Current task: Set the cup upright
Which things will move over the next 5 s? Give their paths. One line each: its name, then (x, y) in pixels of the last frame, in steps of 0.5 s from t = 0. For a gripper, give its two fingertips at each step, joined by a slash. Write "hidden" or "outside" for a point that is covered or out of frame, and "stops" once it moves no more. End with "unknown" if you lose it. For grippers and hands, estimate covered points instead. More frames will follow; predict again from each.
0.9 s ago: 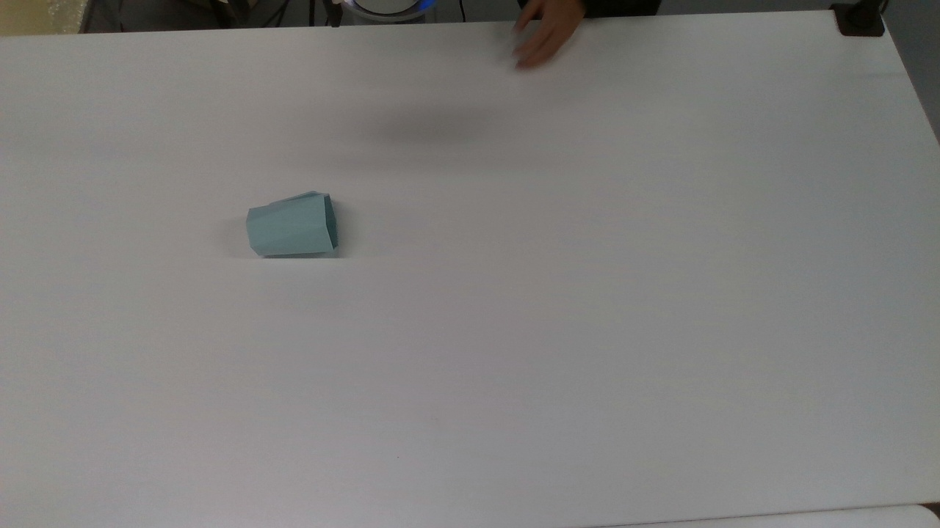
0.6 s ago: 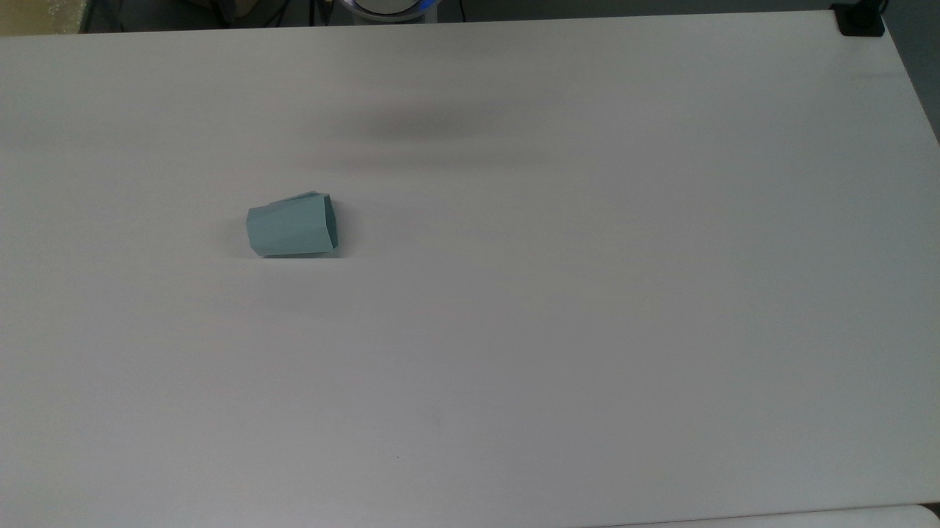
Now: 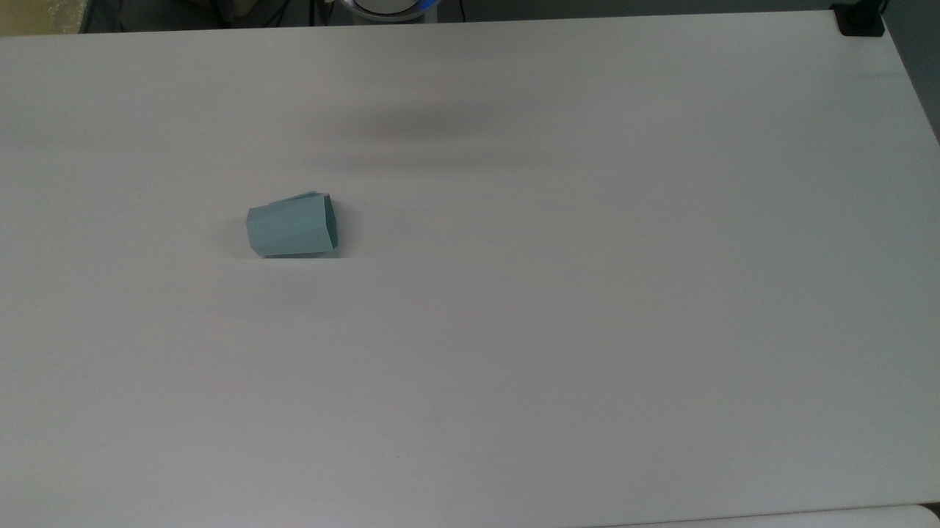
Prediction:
teal faceted cup: (292, 226) (292, 226) (292, 226) (292, 226) (292, 226) (292, 226) (292, 226) (292, 226) (289, 226) (312, 220) (343, 200)
black robot gripper: outside (264, 63)/(357, 85) (335, 127)/(410, 147) (340, 180)/(401, 199) (327, 191)/(380, 217) (314, 199)/(364, 226) (293, 202)/(344, 228) (291, 215)/(316, 228) (286, 217)/(299, 225) (301, 208)/(312, 215) (322, 186)/(334, 192)

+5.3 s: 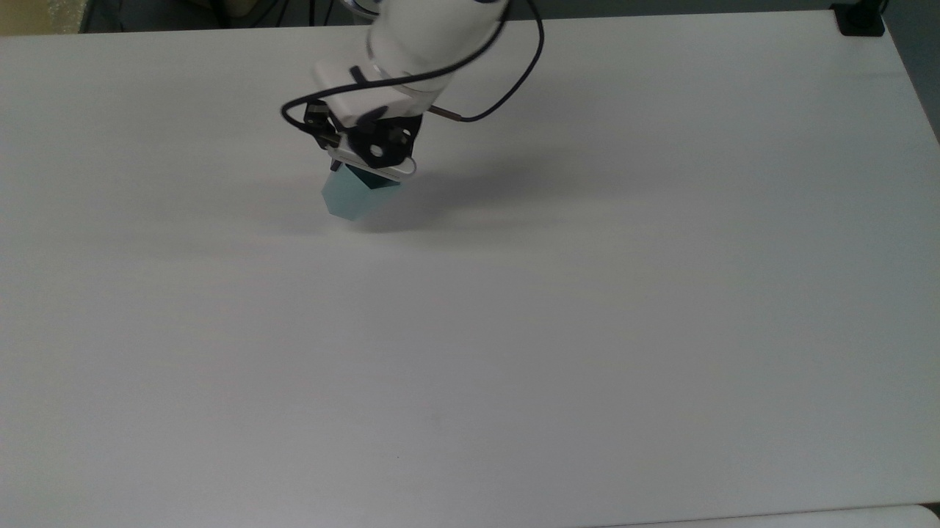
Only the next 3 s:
teal faceted cup: (361, 185) (386, 185) (397, 181) (399, 194) stops
black robot gripper: (333, 169)/(347, 175) (352, 177)/(366, 175) (364, 175)/(375, 173) (369, 189)/(381, 186) (372, 195)/(386, 193) (347, 188)/(401, 189) (302, 116)/(384, 120)

